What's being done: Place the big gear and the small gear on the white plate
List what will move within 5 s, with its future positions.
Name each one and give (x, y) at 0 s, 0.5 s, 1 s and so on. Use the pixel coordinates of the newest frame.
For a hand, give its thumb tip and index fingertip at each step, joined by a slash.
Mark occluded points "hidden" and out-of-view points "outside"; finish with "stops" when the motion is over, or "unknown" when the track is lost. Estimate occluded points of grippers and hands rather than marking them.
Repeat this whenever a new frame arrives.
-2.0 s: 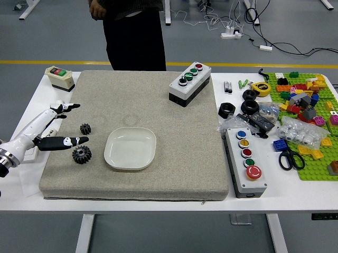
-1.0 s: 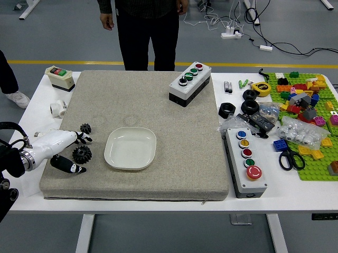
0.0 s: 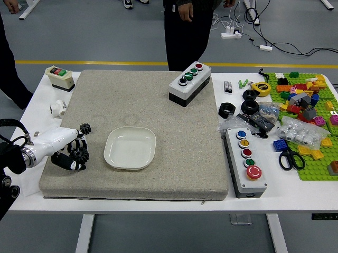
big black gear: (80, 155) (87, 149) (110, 141) (131, 141) (140, 147) (144, 151) stops
grey four-button control box: (190, 84) (190, 84) (190, 84) (190, 84) (190, 84) (190, 84) (190, 84) (192, 82) (259, 135) (270, 159) (267, 158)
white and black robot hand: (85, 167)/(84, 149) (92, 162)/(93, 143) (113, 154)/(117, 135) (133, 153)/(139, 135) (138, 156)/(147, 135) (140, 150)/(151, 124) (119, 133)/(128, 107) (95, 131)/(104, 110) (88, 136)/(96, 118) (86, 137)/(92, 122) (86, 136)/(91, 125)
left hand of person in striped shirt: (192, 17)/(190, 22) (208, 32)/(206, 37) (233, 33)/(231, 37) (234, 23)/(230, 26) (234, 25)/(231, 28) (235, 27)/(231, 31) (226, 35)/(212, 40) (214, 64)/(192, 61) (268, 111)/(245, 120) (275, 134)/(259, 139) (267, 125)/(257, 126)
right hand of person in striped shirt: (224, 4)/(226, 7) (260, 14)/(261, 17) (294, 27)/(293, 30) (307, 34)/(306, 38) (304, 32)/(303, 36) (303, 32)/(302, 36) (306, 35)/(305, 38) (296, 38)/(295, 42) outside outside outside
left hand of person in dark jacket: outside outside (7, 25)/(6, 29) (25, 9)/(24, 13) (29, 9)/(28, 14) (29, 9)/(29, 14) (28, 9)/(28, 13) (31, 9)/(31, 14) (37, 10)/(36, 14) (41, 16)/(41, 21) (52, 24)/(52, 29)
right hand of person in dark jacket: (11, 9)/(14, 13) (33, 5)/(36, 8) (67, 4)/(70, 8) (90, 5)/(93, 9) (91, 5)/(93, 8) (91, 4)/(93, 8) (90, 4)/(92, 7) (92, 4)/(94, 7) (98, 4)/(100, 7) (103, 5)/(105, 9) (114, 8)/(116, 12)

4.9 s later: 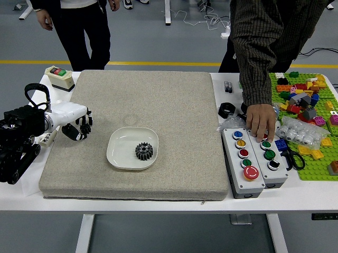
small black gear: (86, 129) (87, 128) (95, 122) (108, 125) (125, 139) (129, 144) (132, 147) stops
white and black robot hand: (86, 137)/(91, 125) (87, 135)/(92, 125) (95, 129)/(100, 120) (108, 132)/(114, 122) (123, 146)/(130, 136) (126, 153)/(133, 138) (127, 158)/(137, 134) (125, 117)/(129, 95) (105, 89)/(97, 67) (63, 63)/(60, 55) (17, 59)/(37, 61)
left hand of person in striped shirt: (270, 140)/(260, 140) (251, 64)/(245, 67) (256, 31)/(251, 34) (265, 8)/(262, 11) (283, 4)/(279, 6) outside outside outside outside outside outside
right hand of person in striped shirt: outside (309, 37)/(307, 41) (317, 40)/(317, 44) (311, 37)/(312, 42) outside outside outside outside outside outside outside
left hand of person in dark jacket: (51, 25)/(51, 30) (56, 23)/(56, 28) (62, 13)/(61, 17) (61, 4)/(60, 8) (49, 3)/(48, 6) outside outside outside outside outside outside
right hand of person in dark jacket: (112, 7)/(114, 11) (120, 10)/(123, 14) (125, 8)/(128, 12) (125, 6)/(128, 10) (104, 5)/(106, 9) (52, 8)/(49, 13) outside outside outside outside outside

